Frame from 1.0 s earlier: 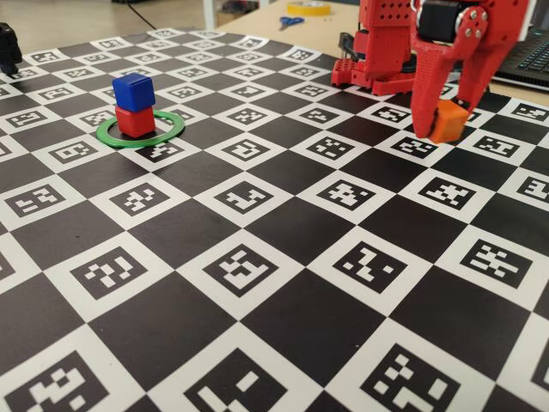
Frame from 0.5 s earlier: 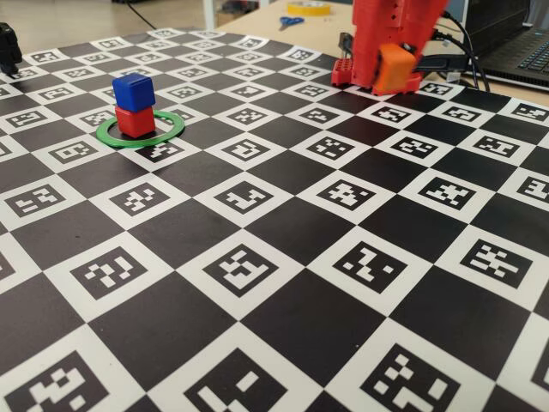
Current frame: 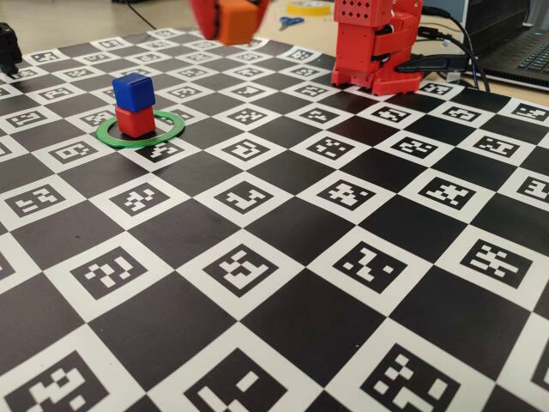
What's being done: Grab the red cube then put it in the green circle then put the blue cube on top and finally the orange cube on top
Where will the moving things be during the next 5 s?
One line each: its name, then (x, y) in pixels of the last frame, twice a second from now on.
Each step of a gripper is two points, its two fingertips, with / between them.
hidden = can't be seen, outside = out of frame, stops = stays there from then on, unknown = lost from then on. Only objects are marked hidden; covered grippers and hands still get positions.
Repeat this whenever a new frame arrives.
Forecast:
orange cube: (236, 21) (161, 14) (136, 25) (136, 43) (136, 54) (136, 56) (138, 61) (136, 63) (134, 64) (130, 64) (127, 65)
red robot gripper: (210, 39)/(252, 31) (137, 30)/(177, 24) (113, 41)/(152, 33) (115, 61)/(152, 51) (116, 71)/(152, 60) (116, 73)/(152, 62) (119, 80)/(154, 67) (95, 81)/(154, 69) outside outside outside

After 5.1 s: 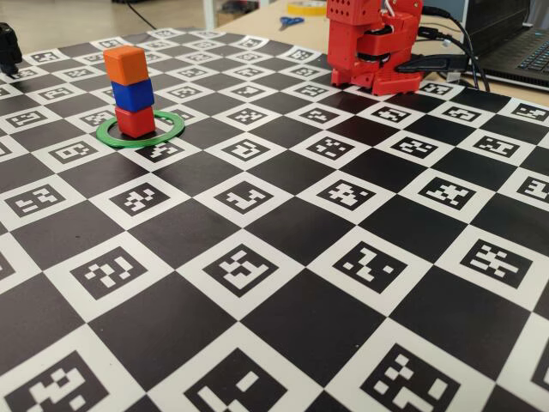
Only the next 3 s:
red robot gripper: outside outside outside (263, 80)/(267, 81) (281, 100)/(286, 101) (294, 104)/(301, 105) (299, 104)/(306, 105)

